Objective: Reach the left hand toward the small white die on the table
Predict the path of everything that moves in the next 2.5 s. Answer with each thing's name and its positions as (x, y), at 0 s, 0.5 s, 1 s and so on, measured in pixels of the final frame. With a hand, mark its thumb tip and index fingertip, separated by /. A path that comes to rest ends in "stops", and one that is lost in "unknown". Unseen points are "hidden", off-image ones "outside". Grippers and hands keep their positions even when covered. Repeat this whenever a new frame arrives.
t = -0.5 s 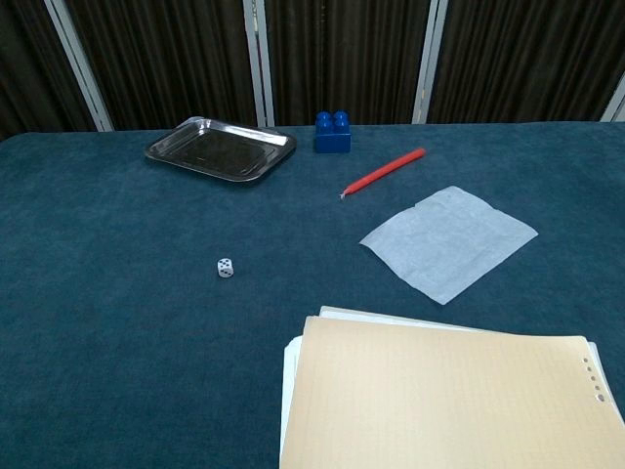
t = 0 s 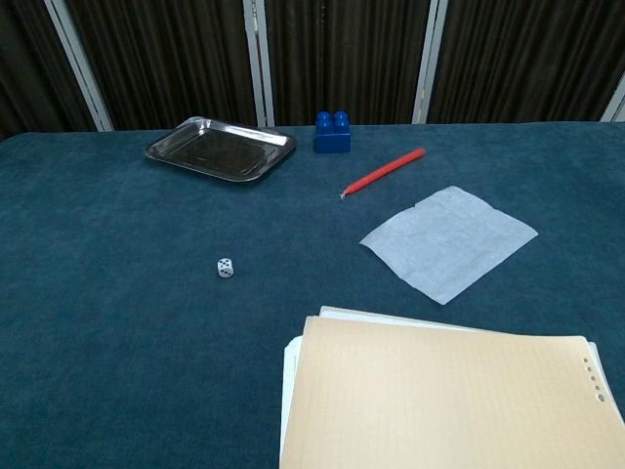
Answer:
small white die: (226, 268) (226, 268) (226, 268) (222, 268) (214, 269) (211, 271)
five-fingered robot hand: outside (141, 240)/(198, 210) (187, 276)/(236, 250) (170, 290)/(218, 265) (132, 277)/(184, 247) (91, 249)/(147, 215)

